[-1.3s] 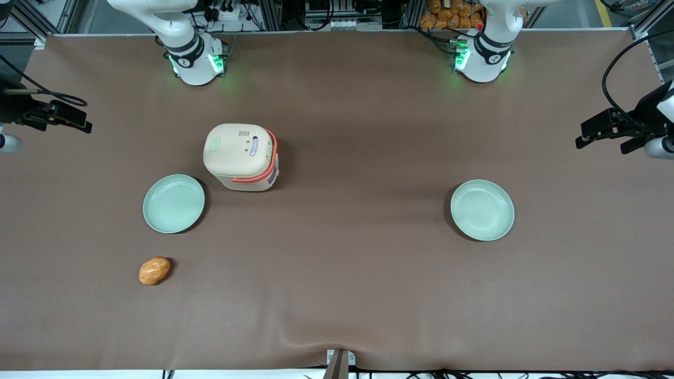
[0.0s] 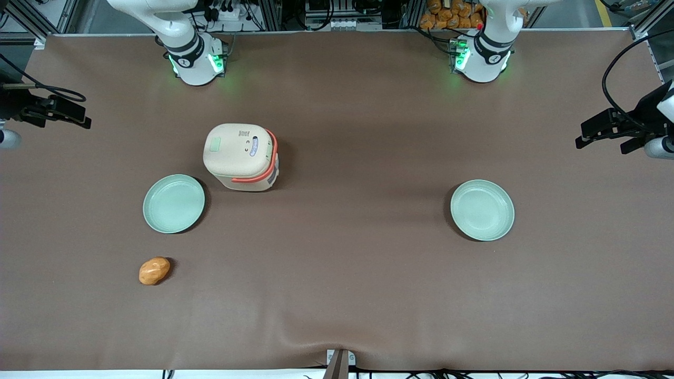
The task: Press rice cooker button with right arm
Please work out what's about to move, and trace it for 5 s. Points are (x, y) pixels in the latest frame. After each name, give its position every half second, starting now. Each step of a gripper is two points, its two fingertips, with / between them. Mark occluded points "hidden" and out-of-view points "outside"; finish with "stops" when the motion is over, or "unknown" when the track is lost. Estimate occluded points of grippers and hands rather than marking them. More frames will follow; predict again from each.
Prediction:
gripper: (48, 124)/(90, 125) (79, 124)/(120, 120) (135, 138)/(170, 131) (178, 140)/(189, 138) (201, 140)/(203, 140) (210, 142)/(210, 142) (213, 143)/(213, 143) (214, 144)/(214, 144) (210, 144)/(213, 144) (180, 148)/(206, 143) (124, 141)/(162, 136)

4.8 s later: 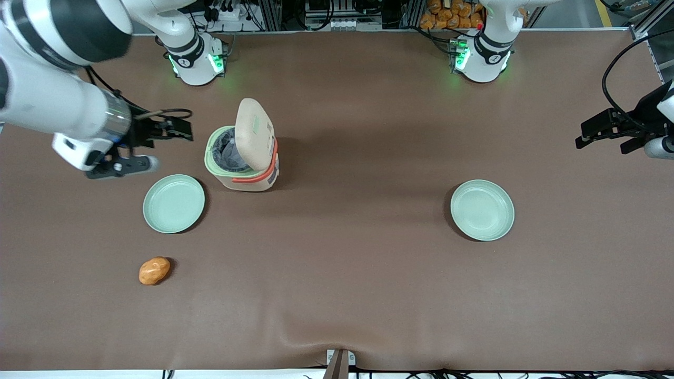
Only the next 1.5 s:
gripper: (155, 144)/(191, 137) (81, 135)/(123, 133) (36, 125)/(79, 127) (29, 113)/(72, 115)

